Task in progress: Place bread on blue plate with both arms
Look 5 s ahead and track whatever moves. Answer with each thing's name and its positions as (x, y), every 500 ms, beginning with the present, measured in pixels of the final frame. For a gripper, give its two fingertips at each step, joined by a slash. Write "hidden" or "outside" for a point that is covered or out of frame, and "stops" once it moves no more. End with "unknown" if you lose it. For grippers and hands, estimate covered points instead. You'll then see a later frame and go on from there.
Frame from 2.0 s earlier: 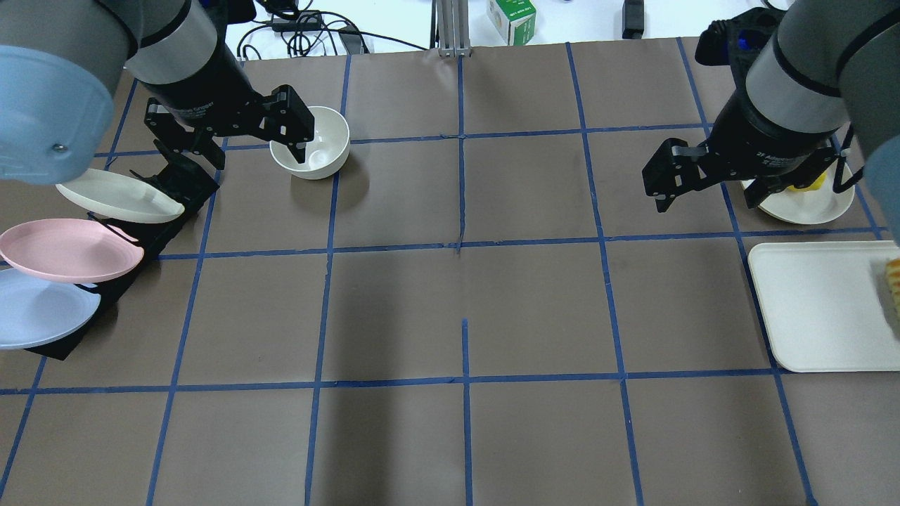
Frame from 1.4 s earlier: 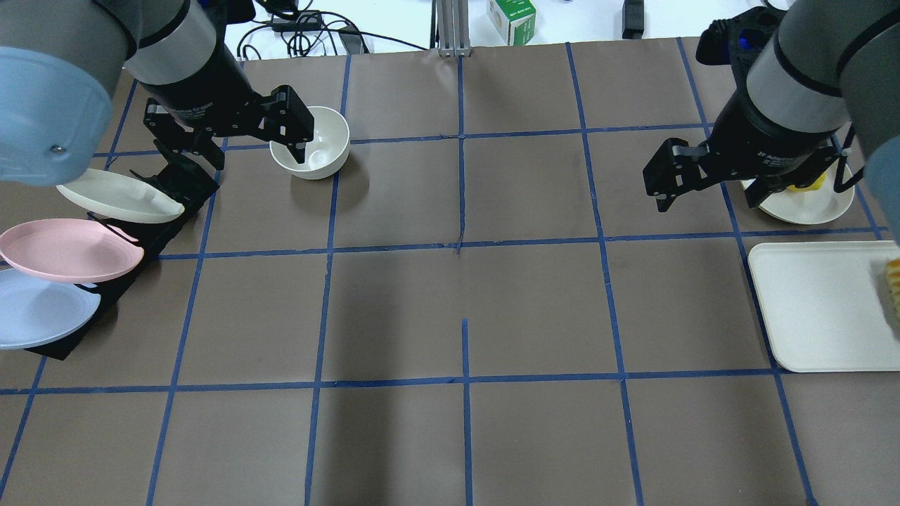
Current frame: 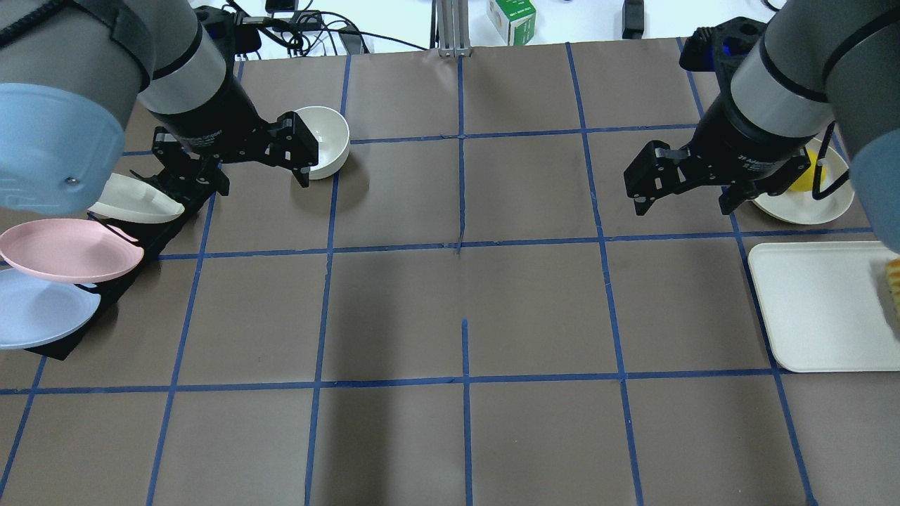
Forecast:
robot's left gripper: (231, 192)/(304, 183) (184, 181)/(259, 172) (50, 175)/(131, 156) outside outside outside outside outside outside outside outside
robot's right gripper: (640, 209)/(719, 208) (671, 208)/(746, 209) (757, 213)/(828, 211) (859, 229)/outside (899, 255)/outside outside (895, 288)/outside (896, 297)/outside outside outside outside

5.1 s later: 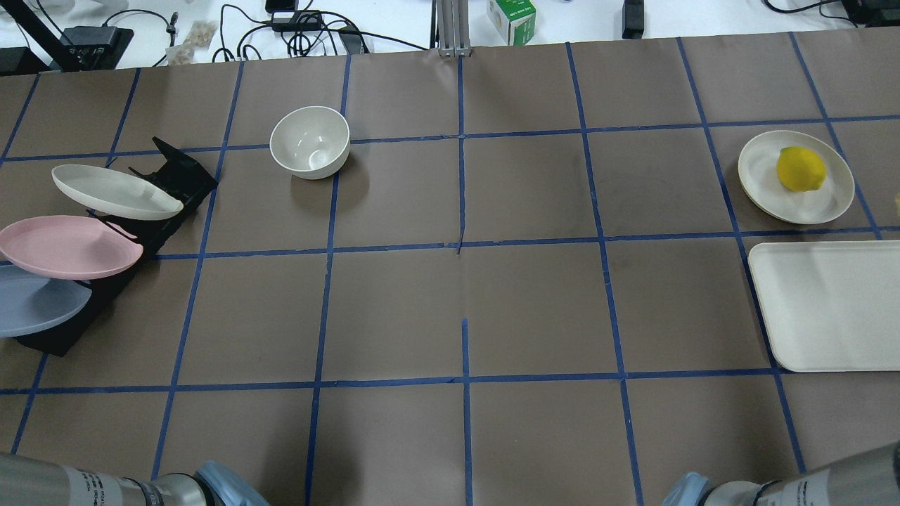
blue plate: (20, 298) (4, 299) (0, 294) (0, 259) (110, 190) (277, 165) (381, 179) (444, 205) (465, 229) stops
ridged golden bread: hidden (868, 202) (806, 188) (773, 186) (755, 183) (719, 184) (677, 192) (640, 199) (608, 195) (565, 195) (523, 207)
robot's left gripper: outside outside outside outside (30, 209)/(30, 209) (234, 188)/(234, 188) (344, 208)/(344, 208) (403, 233)/(403, 233) (418, 254)/(425, 247) (394, 229)/(427, 197) (330, 175)/(380, 148)
robot's right gripper: outside (864, 200)/(872, 200) (801, 187)/(808, 187) (768, 184)/(776, 184) (750, 181)/(758, 181) (714, 182)/(722, 182) (667, 187)/(675, 188) (639, 195)/(647, 196) (605, 184)/(612, 185) (561, 182)/(567, 182) (515, 191)/(521, 191)

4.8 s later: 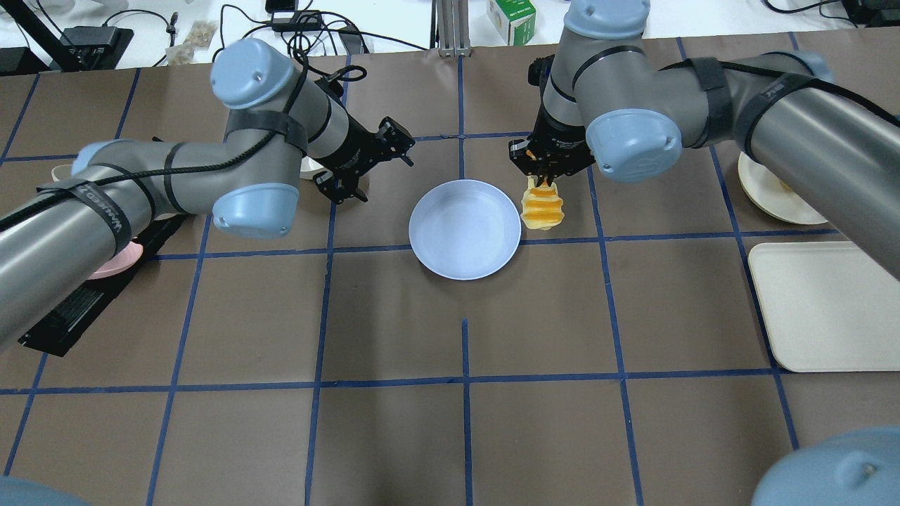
ridged golden bread: (541, 198) (502, 218) (465, 238) (484, 238) stops
robot's left gripper: (366, 198)/(408, 165) (295, 152)/(353, 130) (243, 137)/(313, 121) (240, 140)/(311, 125) (240, 142)/(311, 127) (248, 140)/(320, 126) (278, 147)/(352, 137) (273, 133)/(346, 125) (244, 108)/(315, 93) (233, 126)/(305, 113) (227, 140)/(300, 127)
robot's right gripper: (538, 185)/(544, 185) (482, 205)/(488, 205) (462, 226)/(468, 226) (448, 227)/(477, 228) (448, 197)/(500, 201) (534, 158)/(594, 164) (615, 159)/(691, 168) (626, 167)/(707, 175) stops

